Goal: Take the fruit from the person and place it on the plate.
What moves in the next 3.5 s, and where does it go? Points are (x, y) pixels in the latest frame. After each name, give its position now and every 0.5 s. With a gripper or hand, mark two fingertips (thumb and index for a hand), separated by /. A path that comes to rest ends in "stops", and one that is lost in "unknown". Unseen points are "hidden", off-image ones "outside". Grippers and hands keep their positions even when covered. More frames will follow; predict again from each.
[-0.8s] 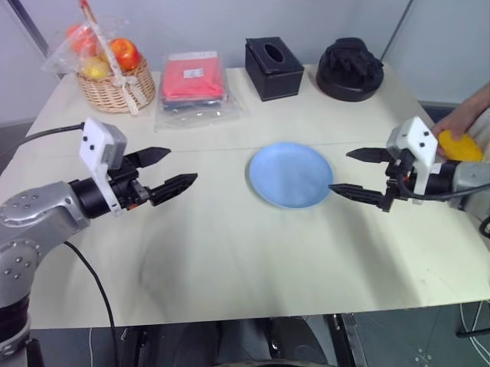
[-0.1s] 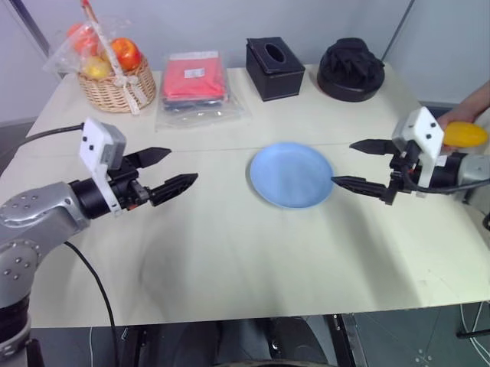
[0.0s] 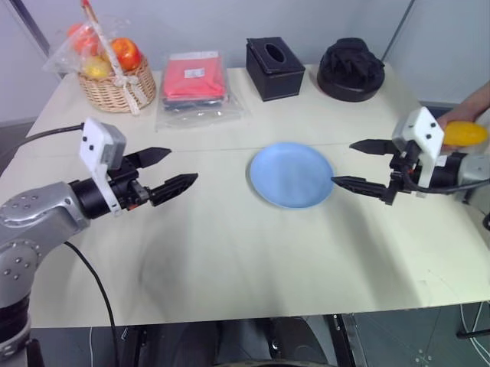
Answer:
yellow mango: (462, 134) (449, 125) (331, 73) (305, 107) (306, 100) (304, 94) (301, 97) (290, 146)
right gripper: (349, 146)/(331, 179) (350, 145)/(331, 178) (351, 145)/(332, 178) (345, 88)/(318, 111) (323, 92)/(297, 115) (310, 91)/(286, 115) (306, 97)/(283, 119) (299, 143)/(279, 165)
person's hand: (441, 127)/(430, 136) (427, 113)/(418, 124) (315, 57)/(299, 73) (293, 91)/(285, 107) (294, 88)/(284, 103) (291, 82)/(281, 96) (333, 77)/(323, 90) (403, 114)/(392, 116)

